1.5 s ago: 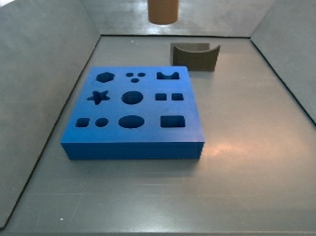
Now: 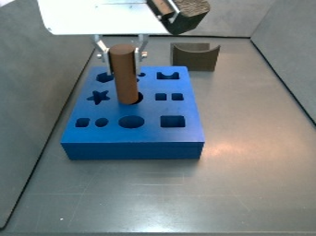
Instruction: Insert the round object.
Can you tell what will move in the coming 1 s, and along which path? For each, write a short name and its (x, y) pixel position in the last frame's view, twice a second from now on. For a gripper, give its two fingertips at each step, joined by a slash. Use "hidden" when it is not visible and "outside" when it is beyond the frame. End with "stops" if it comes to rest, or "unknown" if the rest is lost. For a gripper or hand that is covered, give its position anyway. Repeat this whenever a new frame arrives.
brown cylinder: (125, 74) (132, 78) (138, 87)
blue block with shaped holes: (134, 113) (135, 113) (141, 112)
robot gripper: (111, 74)/(138, 74) (118, 78)/(145, 78) (126, 88)/(151, 88)

